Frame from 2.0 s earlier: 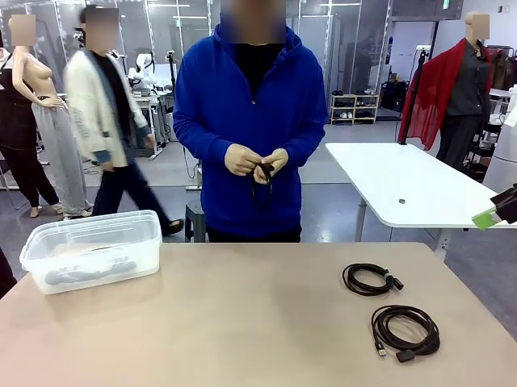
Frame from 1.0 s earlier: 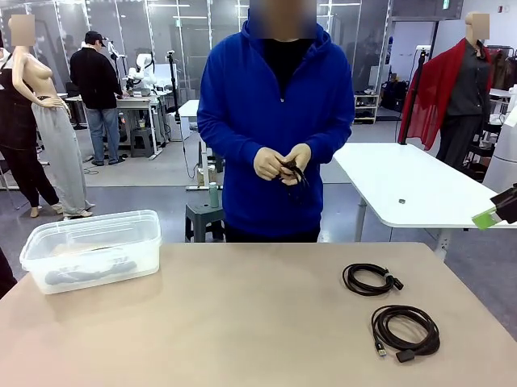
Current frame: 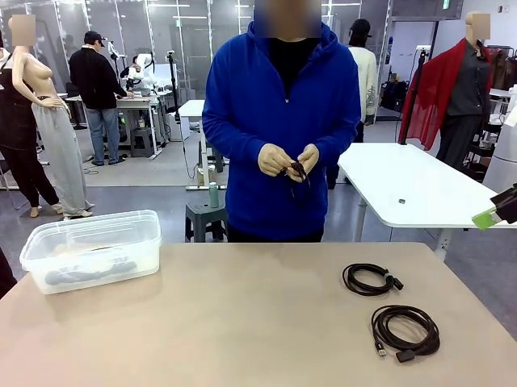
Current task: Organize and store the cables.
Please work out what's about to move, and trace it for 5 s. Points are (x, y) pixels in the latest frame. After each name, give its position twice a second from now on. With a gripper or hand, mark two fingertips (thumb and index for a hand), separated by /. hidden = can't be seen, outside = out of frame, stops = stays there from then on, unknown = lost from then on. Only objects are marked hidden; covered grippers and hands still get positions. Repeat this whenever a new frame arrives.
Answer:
black power cord: (298, 182) (299, 179) (296, 180) (292, 182) (291, 184) (283, 179) (279, 173) (280, 173) (275, 164) (284, 176) (290, 178)
hand on the left: (293, 161)/(290, 166) (292, 156)/(288, 163) (290, 156)/(287, 161) (292, 157)/(287, 161) (293, 160)/(287, 167) (291, 158)/(280, 170) (279, 154)/(282, 162) (282, 156)/(284, 162) (270, 148)/(292, 166) (275, 146)/(279, 152) (291, 156)/(295, 158)
hand on the right: (299, 158)/(290, 170) (299, 156)/(288, 167) (292, 155)/(296, 164) (295, 156)/(299, 165) (296, 158)/(299, 168) (296, 156)/(296, 164) (295, 152)/(294, 161) (298, 154)/(296, 162) (285, 149)/(284, 154) (292, 155)/(293, 162) (294, 155)/(292, 163)

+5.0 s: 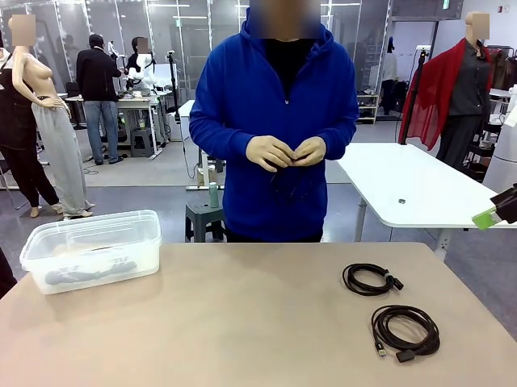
black power cord: (290, 178) (293, 180) (295, 180) (290, 175) (284, 174) (281, 179) (278, 191) (263, 227) (246, 270) (252, 292) (246, 312)
hand on the left: (291, 156)/(295, 158) (291, 153)/(295, 155) (289, 153)/(294, 154) (290, 154)/(295, 154) (288, 159)/(293, 162) (285, 166)/(288, 172) (280, 178)/(278, 184) (255, 215)/(248, 223) (235, 263)/(229, 275) (247, 286)/(243, 301) (250, 284)/(235, 302)
hand on the right: (294, 155)/(292, 163) (296, 155)/(294, 164) (297, 156)/(295, 163) (297, 154)/(295, 162) (295, 159)/(292, 167) (290, 164)/(289, 171) (294, 167)/(294, 175) (310, 176)/(308, 186) (317, 183)/(314, 193) (320, 184)/(317, 194) (325, 180)/(322, 189)

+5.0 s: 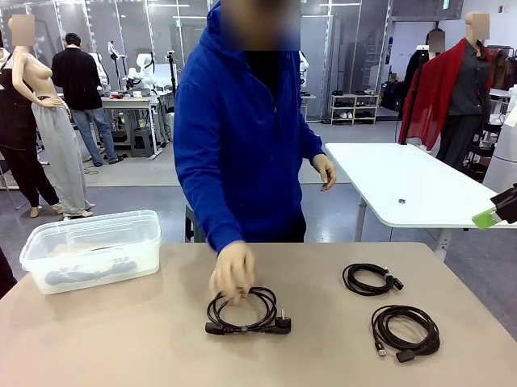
black USB extension cable: (406, 332) (406, 332) (406, 332) (406, 332) (406, 332) (406, 330) (418, 318) (420, 243) (379, 209) (328, 188) (302, 171)
hand on the left: (250, 284)/(235, 302) (260, 234)/(256, 240) (217, 239)/(212, 248) (229, 229)/(225, 238) (235, 208)/(231, 216) (247, 198)/(244, 205) (239, 205)/(237, 212) (221, 211)/(216, 220) (241, 198)/(234, 209) (272, 180)/(263, 193) (295, 165)/(288, 178)
hand on the right: (325, 180)/(322, 189) (335, 190)/(338, 196) (336, 202)/(338, 209) (352, 227)/(356, 235) (399, 262)/(411, 276) (401, 305)/(413, 309) (404, 300)/(414, 305) (418, 218)/(409, 232) (384, 185)/(372, 199) (336, 168)/(327, 179) (309, 157)/(307, 169)
robot's left gripper: outside outside outside outside outside/(21, 211) (79, 246)/(96, 212) (131, 260)/(142, 227) (172, 293)/(180, 260) (173, 296)/(183, 263) (173, 298)/(183, 264) (193, 303)/(200, 270)

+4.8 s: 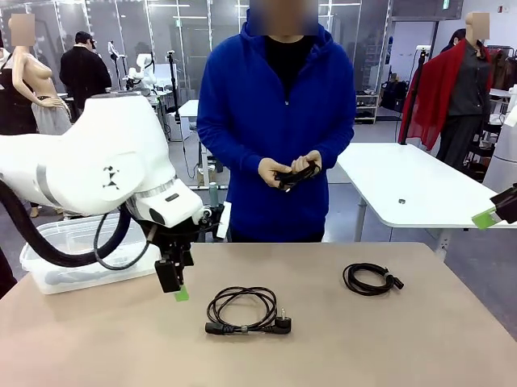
black power cord: (246, 312) (246, 312) (246, 312) (246, 312) (246, 312) (246, 312) (246, 312) (246, 313) (249, 312) (247, 307) (241, 300)
black USB extension cable: (297, 175) (309, 165) (308, 164) (276, 168) (273, 167) (273, 167) (276, 169) (278, 171) (279, 166) stops
hand on the left: (290, 169)/(279, 184) (302, 159)/(301, 170) (305, 160)/(305, 171) (271, 162)/(279, 181) (268, 159)/(273, 174) (268, 160)/(272, 172) (270, 164)/(274, 174) (273, 168)/(277, 175) (270, 167)/(276, 173) (268, 165)/(275, 171) (267, 164)/(275, 170)
hand on the right: (308, 158)/(301, 167) (311, 156)/(316, 172) (309, 160)/(312, 173) (280, 161)/(276, 175) (286, 163)/(275, 174) (287, 165)/(276, 173) (285, 166)/(278, 173) (283, 168)/(281, 173) (284, 158)/(279, 167) stops
robot's left gripper: (181, 299)/(189, 266) (207, 314)/(212, 281) (218, 321)/(221, 288) (231, 323)/(231, 291) (242, 334)/(241, 303) (245, 340)/(245, 309) (248, 336)/(248, 326) (245, 339)/(245, 328) (246, 335)/(246, 330) (245, 321)/(245, 315) (231, 306)/(232, 300)

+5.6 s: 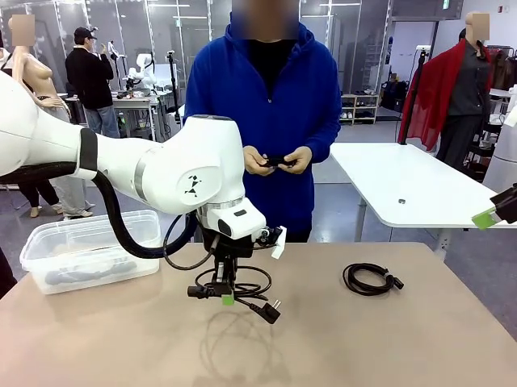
black power cord: (234, 291) (234, 290) (226, 283) (194, 266) (170, 255) (157, 253) (145, 251) (132, 232) (93, 194) (87, 202) (84, 210)
black USB extension cable: (277, 162) (274, 155) (271, 152) (271, 154) (272, 154) (272, 151) (272, 148) (279, 154) (318, 154) (359, 149) (376, 151)
hand on the left: (266, 162)/(274, 169) (268, 155)/(273, 161) (268, 150)/(271, 157) (264, 151)/(271, 159) (264, 150)/(270, 159) (268, 145)/(269, 154) (272, 140)/(267, 150) (284, 149)/(278, 157) (303, 193)/(306, 202) (364, 193)/(361, 201) (388, 194)/(383, 201)
hand on the right: (285, 158)/(279, 165) (283, 150)/(278, 160) (280, 148)/(277, 158) (281, 153)/(278, 160) (282, 155)/(279, 160) (281, 150)/(278, 155) (281, 146)/(276, 151) (280, 156)/(279, 162) (312, 145)/(325, 145) (361, 137)/(361, 143) (382, 138)/(376, 146)
robot's left gripper: (230, 303)/(232, 298) (230, 303)/(231, 298) (225, 290)/(227, 284) (186, 271)/(189, 265) (160, 263)/(163, 256) (136, 263)/(139, 256) (138, 265)/(140, 258) (125, 247)/(127, 240) (91, 209)/(91, 204) (84, 214)/(83, 209) (82, 223)/(80, 218)

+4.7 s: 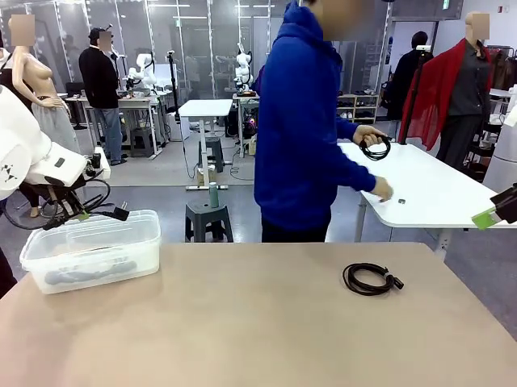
black power cord: (85, 205) (83, 213) (83, 223) (88, 227) (88, 237) (88, 243) (89, 256) stops
black USB extension cable: (375, 147) (376, 154) (364, 174) (304, 177) (261, 173) (248, 158) (255, 151) (273, 160) (282, 167) stops
small gray cable tie: (402, 202) hidden hidden (291, 164) (257, 161) (242, 151) (250, 148) (264, 152) (269, 152) stops
hand on the left: (389, 193)/(383, 201) (387, 194)/(383, 201) (359, 173)/(355, 180) (301, 164)/(300, 170) (253, 160)/(252, 163) (240, 149)/(238, 153) (250, 144)/(250, 151) (264, 149)/(263, 155) (267, 151)/(269, 158) (268, 152)/(266, 160) (270, 154)/(265, 162)
hand on the right: (380, 134)/(376, 142) (382, 141)/(376, 149) (372, 160)/(363, 165) (307, 164)/(307, 175) (264, 158)/(264, 172) (252, 140)/(253, 152) (261, 132)/(262, 142) (270, 143)/(275, 153) (275, 149)/(280, 159) (274, 149)/(277, 160) (272, 151)/(274, 161)
robot's left gripper: (83, 218)/(82, 213) (81, 224)/(80, 220) (82, 233)/(81, 228) (88, 238)/(87, 234) (85, 245)/(84, 237) (85, 247)/(84, 233) (82, 247)/(80, 227) (69, 249)/(70, 226) (64, 251)/(67, 228) stops

